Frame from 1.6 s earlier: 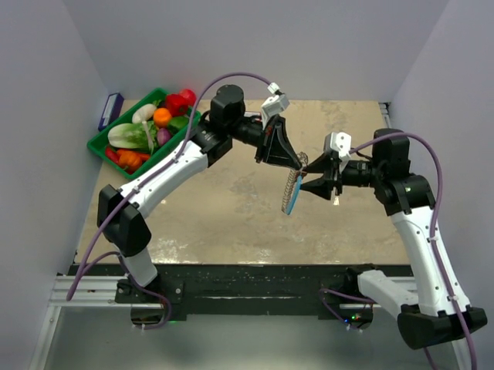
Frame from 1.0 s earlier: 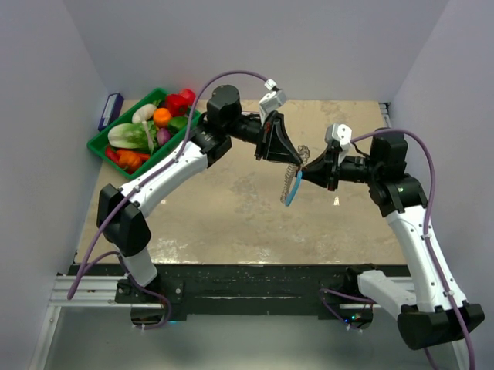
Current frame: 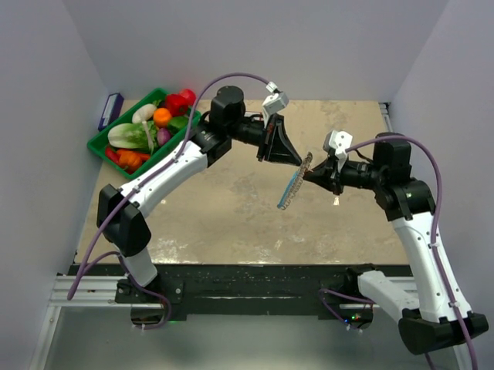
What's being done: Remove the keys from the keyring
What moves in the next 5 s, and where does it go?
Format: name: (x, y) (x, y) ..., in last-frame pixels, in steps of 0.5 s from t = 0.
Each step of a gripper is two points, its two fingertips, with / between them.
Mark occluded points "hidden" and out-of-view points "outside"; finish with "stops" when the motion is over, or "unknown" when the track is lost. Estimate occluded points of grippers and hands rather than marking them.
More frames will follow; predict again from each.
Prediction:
metal keyring holder with blue handle: (294, 183) (295, 182) (296, 182) (297, 181) (298, 182) (300, 180) (300, 174) (297, 173) (298, 175) (297, 177) (302, 177)
small red-headed key: (308, 172) (308, 170) (307, 168) (308, 165) (310, 160) (311, 154) (311, 150) (311, 150) stops
robot's left gripper: (301, 161)/(301, 161) (300, 161)/(300, 161) (300, 158)/(300, 158) (299, 156)/(299, 156) (299, 155)/(299, 155) (301, 156)/(301, 157) (300, 158)/(300, 160) (300, 155)/(300, 157) stops
robot's right gripper: (304, 175)/(304, 175) (298, 178)/(298, 178) (297, 174)/(298, 174) (309, 163)/(309, 163) (310, 157)/(310, 157) (310, 156)/(310, 155) (309, 148)/(309, 148) (310, 150)/(310, 150) (309, 153)/(309, 153) stops

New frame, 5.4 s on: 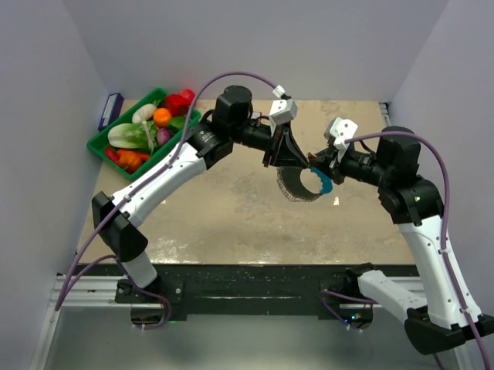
metal keyring holder with blue handle: (303, 180) (303, 178) (306, 176) (307, 175) (306, 174) (307, 172) (308, 171) (310, 170) (312, 171) stops
small red-headed key: (312, 157) (311, 154) (311, 151) (313, 148) (315, 145) (317, 145) (318, 144) (320, 144) (322, 147) hidden hidden
robot's left gripper: (308, 163)/(308, 165) (306, 162)/(306, 164) (305, 162)/(305, 165) (307, 155)/(307, 158) (309, 151)/(309, 155) (312, 148)/(313, 153) (314, 148)/(314, 150) (314, 149)/(314, 149) stops
robot's right gripper: (309, 157)/(309, 157) (310, 156)/(310, 155) (310, 151)/(310, 151) (312, 148)/(312, 147) (313, 146)/(314, 146) (315, 143)/(315, 143) (317, 143)/(317, 143) (317, 143)/(318, 143) (319, 146)/(320, 146) (324, 151)/(325, 151) (327, 155)/(327, 154)

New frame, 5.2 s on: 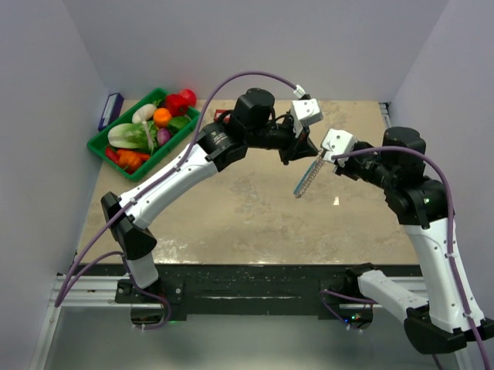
metal keyring holder with blue handle: (310, 174) (323, 176) (314, 177) (311, 178) (311, 181) (311, 183) (312, 184) (313, 180) (313, 178) (309, 177) (302, 189)
small red-headed key: hidden hidden hidden hidden hidden hidden hidden hidden hidden (323, 161) (314, 178)
robot's left gripper: (317, 152)/(317, 152) (318, 152)/(318, 152) (316, 150)/(319, 158) (314, 142)/(317, 153) (317, 151)/(319, 161) (319, 157)/(320, 159) (319, 158)/(319, 158) (321, 151)/(321, 151) (323, 152)/(323, 152) (317, 156)/(317, 156) (312, 171)/(312, 171)
robot's right gripper: (332, 151)/(332, 150) (334, 146)/(334, 146) (333, 147)/(333, 147) (329, 150)/(329, 150) (327, 151)/(327, 151) (326, 153)/(326, 153) (327, 152)/(327, 152) (328, 152)/(328, 152) (333, 153)/(339, 143) (328, 158)/(335, 147) (315, 165)/(319, 156)

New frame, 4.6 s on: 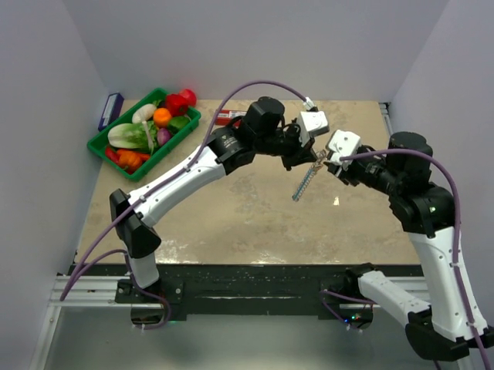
metal keyring holder with blue handle: (309, 177) (301, 191) (293, 190) (290, 193) (286, 196) (284, 199) (286, 193) (288, 190) (286, 191) (287, 186) (292, 176)
small red-headed key: (323, 161) (312, 181) (300, 174) (293, 188) (294, 187) (293, 187) (293, 184) (292, 181) (290, 181) (289, 179) (293, 169)
robot's left gripper: (317, 159)/(317, 159) (309, 171)/(309, 171) (298, 164)/(298, 164) (292, 176)/(292, 176) (293, 175)/(293, 175) (294, 175)/(294, 175) (295, 174)/(295, 174) (293, 174)/(293, 174) (292, 163)/(293, 171) (298, 143)/(301, 155) (276, 146)/(277, 156)
robot's right gripper: (325, 160)/(331, 150) (315, 167)/(319, 156) (307, 178)/(309, 165) (305, 172)/(305, 163) (301, 174)/(301, 167) (296, 180)/(296, 173) (294, 177)/(294, 172) (293, 175)/(293, 175) (292, 172)/(292, 172) (292, 168)/(292, 168) (296, 155)/(296, 155)

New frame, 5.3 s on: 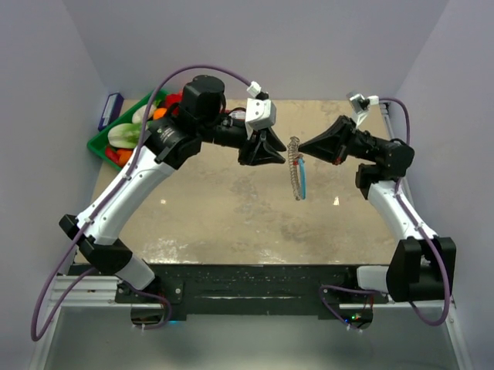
metal keyring holder with blue handle: (296, 170) (297, 183) (296, 182) (300, 174) (301, 175) (301, 177) (298, 182) (305, 180) (303, 180) (298, 182) (300, 183)
small red-headed key: (296, 163) (299, 167) (300, 169) (301, 167) (300, 168) stops
robot's left gripper: (286, 149)/(285, 159) (295, 150)/(295, 154) (297, 159)/(296, 161) (298, 166)/(298, 168) (301, 163)/(301, 165) (301, 163)/(301, 164) (303, 162)/(302, 165) (298, 154)/(298, 157) (301, 156)/(300, 160) (304, 160)/(303, 163) (305, 161)/(305, 161)
robot's right gripper: (299, 146)/(299, 146) (304, 150)/(304, 150) (305, 154)/(305, 154) (306, 151)/(306, 151) (307, 154)/(307, 154) stops

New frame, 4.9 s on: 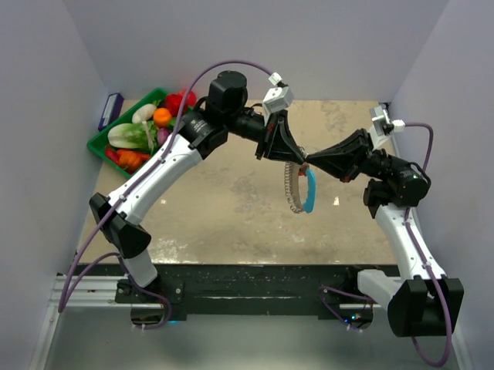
metal keyring holder with blue handle: (299, 183) (302, 182) (301, 183) (297, 190) (291, 187) (285, 185) stops
small red-headed key: (303, 171) (302, 172) (301, 174) (298, 180) (292, 177) (285, 175) (282, 173) (284, 173) (282, 176) (286, 177) (281, 177)
robot's left gripper: (305, 161)/(305, 161) (305, 161)/(304, 162) (305, 163)/(305, 163) (301, 169)/(301, 169) (296, 169)/(296, 169) (285, 161)/(285, 161) (279, 166)/(279, 166) stops
robot's right gripper: (307, 156)/(307, 156) (306, 158)/(306, 158) (306, 160)/(306, 157) (306, 169)/(305, 159) (317, 159)/(318, 144) (313, 136)/(322, 124) (299, 166)/(303, 154) (289, 180)/(291, 168) (280, 183)/(282, 169) (283, 175)/(285, 164) (283, 166)/(285, 155)

